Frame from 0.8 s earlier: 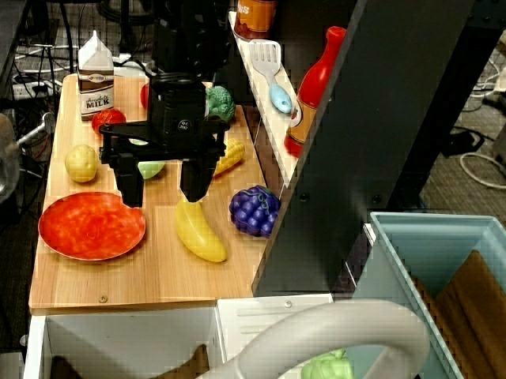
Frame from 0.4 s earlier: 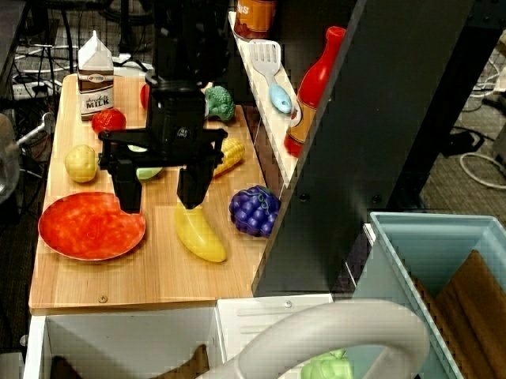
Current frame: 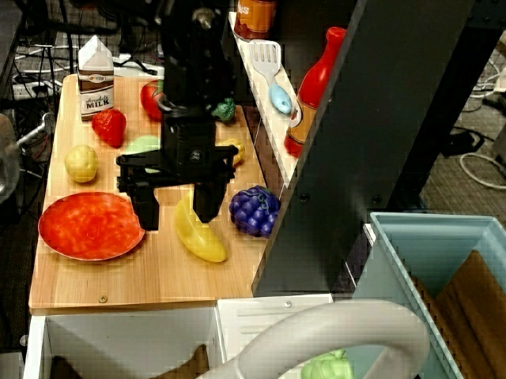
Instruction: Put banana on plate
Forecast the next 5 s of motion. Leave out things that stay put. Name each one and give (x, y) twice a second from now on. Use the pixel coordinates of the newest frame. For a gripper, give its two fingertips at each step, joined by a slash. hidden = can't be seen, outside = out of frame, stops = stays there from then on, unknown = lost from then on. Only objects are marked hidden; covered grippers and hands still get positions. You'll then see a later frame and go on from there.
yellow banana: (197, 231) (197, 231) (197, 231) (197, 231) (197, 231) (198, 231) (201, 231) (201, 229) (191, 222) (152, 194) (60, 192)
black robot gripper: (149, 230)/(206, 222) (151, 218)/(205, 209) (153, 206)/(204, 196) (154, 205)/(203, 195) (156, 212)/(203, 202) (163, 221)/(207, 211) (174, 233)/(216, 221) (181, 240)/(220, 229) (171, 231)/(209, 223) (128, 198)/(172, 196) (29, 199)/(82, 196)

